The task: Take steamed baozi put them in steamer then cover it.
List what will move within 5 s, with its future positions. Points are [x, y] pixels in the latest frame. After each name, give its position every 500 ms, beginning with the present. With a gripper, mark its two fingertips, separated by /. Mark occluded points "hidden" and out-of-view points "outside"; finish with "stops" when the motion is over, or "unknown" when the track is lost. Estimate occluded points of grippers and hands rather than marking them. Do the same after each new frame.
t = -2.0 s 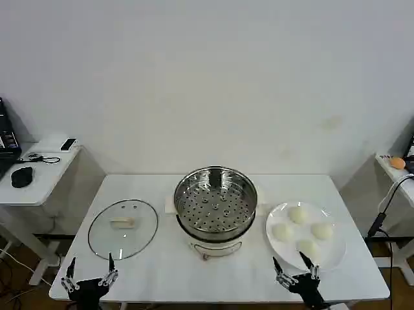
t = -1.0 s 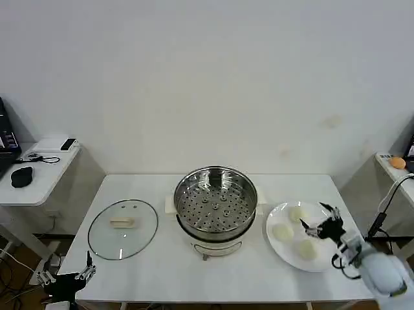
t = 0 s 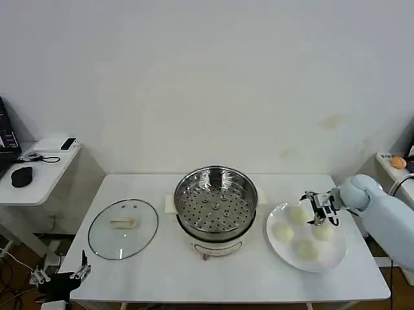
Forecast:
white baozi: [298, 214] [298, 214] [298, 214] [298, 205] [298, 190] [282, 178] [240, 174] [212, 176] [207, 184] stops
robot's left gripper: [50, 250]/[83, 247] [46, 250]/[79, 247] [46, 251]/[80, 248] [46, 250]/[80, 247] [48, 249]/[82, 246] [49, 247]/[83, 245] [43, 248]/[77, 245] [37, 252]/[71, 248] [33, 253]/[68, 248] [32, 253]/[67, 248] [36, 250]/[71, 246]
robot's right gripper: [305, 225]/[299, 206] [303, 226]/[296, 208] [302, 226]/[296, 211] [303, 223]/[297, 209] [305, 207]/[300, 192] [279, 167]/[274, 152] [233, 168]/[223, 153] [215, 188]/[201, 179] [215, 190]/[201, 184] [219, 189]/[201, 183] [227, 175]/[208, 166]

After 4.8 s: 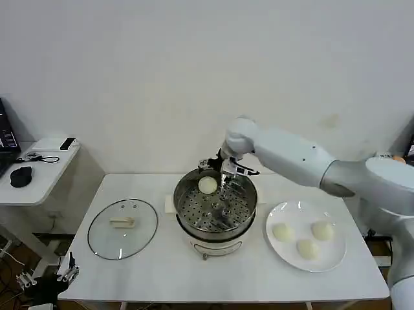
white baozi: [282, 232] [282, 232] [282, 232] [282, 232] [282, 232] [282, 232] [283, 231] [285, 223] [283, 191] [248, 183] [205, 181]
robot's left gripper: [35, 253]/[70, 249] [43, 243]/[77, 240] [55, 232]/[87, 232] [53, 232]/[86, 233] [49, 234]/[82, 234] [47, 236]/[80, 235] [47, 235]/[80, 235] [47, 233]/[81, 233] [51, 227]/[85, 228] [53, 224]/[86, 225] [47, 223]/[80, 223]
robot's right gripper: [220, 183]/[202, 177] [252, 170]/[235, 156] [296, 207]/[283, 187] [299, 237]/[289, 216] [290, 243]/[283, 223] [286, 243]/[279, 224] [284, 243]/[279, 227] [289, 235]/[283, 219] [285, 199]/[280, 182] [243, 180]/[238, 162] [203, 195]/[200, 178]

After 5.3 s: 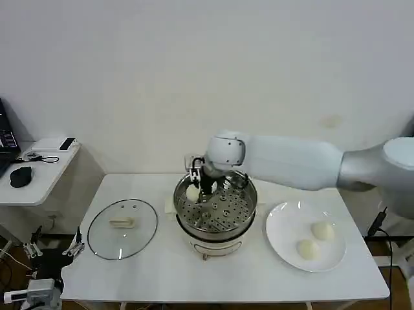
white baozi: [195, 192] [191, 202] stops
white baozi: [307, 249] [307, 249] [307, 249] [307, 249] [307, 249] [307, 249] [307, 249] [309, 247] [311, 243] [313, 240] [303, 197]
robot's left gripper: [45, 223]/[79, 223] [45, 224]/[79, 224] [48, 223]/[82, 223] [56, 220]/[89, 221] [64, 224]/[95, 226] [61, 227]/[93, 229] [58, 230]/[89, 231] [59, 229]/[90, 230] [57, 229]/[89, 231] [58, 227]/[90, 228] [58, 226]/[90, 227]
robot's right gripper: [195, 206]/[192, 189] [191, 215]/[189, 195] [199, 204]/[196, 183] [253, 197]/[247, 175] [300, 227]/[294, 204] [313, 254]/[305, 232] [311, 259]/[303, 238] [310, 261]/[303, 241] [310, 260]/[305, 245] [313, 249]/[308, 234] [304, 207]/[300, 191]

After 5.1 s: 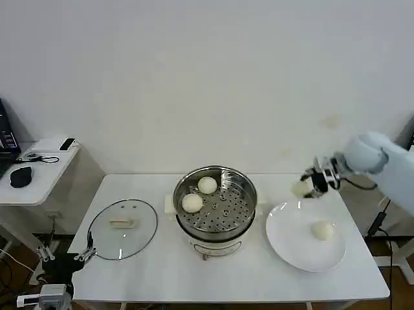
white baozi: [301, 188] [255, 173] [225, 196] [214, 215] [213, 218] stops
robot's left gripper: [58, 227]/[91, 228] [53, 229]/[86, 230] [43, 233]/[77, 232] [39, 236]/[73, 235] [39, 236]/[73, 234] [43, 231]/[77, 231] [57, 226]/[89, 227] [67, 221]/[98, 224] [64, 225]/[95, 227] [63, 228]/[93, 230] [62, 229]/[92, 231]
robot's right gripper: [298, 196]/[295, 180] [253, 180]/[246, 164] [226, 211]/[215, 197] [218, 228]/[205, 217] [218, 230]/[201, 215] [226, 205]/[210, 188] [276, 195]/[265, 175] [325, 221]/[318, 200] [335, 235]/[328, 214] [327, 242]/[321, 222] [324, 242]/[318, 223]

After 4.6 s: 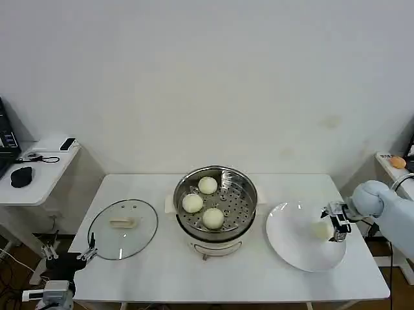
white baozi: [322, 231] [322, 231] [324, 229] [321, 215] [294, 187] [265, 180] [246, 190] [230, 198] stops
robot's left gripper: [62, 228]/[93, 230] [61, 229]/[92, 231] [60, 230]/[91, 231] [60, 226]/[92, 228] [64, 223]/[95, 225] [60, 221]/[91, 223] [55, 222]/[87, 223] [56, 222]/[87, 224] [56, 223]/[88, 224] [57, 223]/[89, 224] [66, 226]/[96, 228]
robot's right gripper: [326, 241]/[319, 222] [325, 242]/[319, 224] [324, 242]/[319, 225] [327, 231]/[322, 214] [298, 193]/[295, 175] [244, 188]/[242, 169] [228, 203]/[227, 185] [229, 210]/[229, 193] [229, 209]/[230, 190] [225, 202]/[227, 181] [218, 185]/[228, 164]

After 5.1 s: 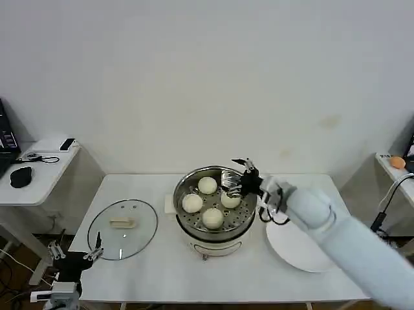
glass lid with cream handle: [123, 229] [123, 229] [123, 229] [123, 229] [123, 229] [123, 229] [123, 229] [123, 227] [122, 227] [109, 222] [92, 209]
robot's left gripper: [68, 226]/[99, 229] [76, 228]/[103, 235] [91, 226]/[104, 239] [104, 222]/[110, 236] [113, 214]/[117, 227] [119, 211]/[122, 224] [119, 205]/[121, 219] [122, 211]/[122, 211] [123, 213]/[123, 213] [113, 206]/[113, 206] [91, 192]/[91, 192]
robot's right gripper: [217, 181]/[229, 160] [264, 181]/[286, 171] [314, 204]/[341, 200] [326, 219]/[355, 216] [327, 227]/[357, 225] [331, 230]/[361, 229] [331, 233]/[361, 232] [328, 235]/[358, 234] [325, 235]/[355, 234] [320, 236]/[349, 233] [313, 236]/[340, 232]

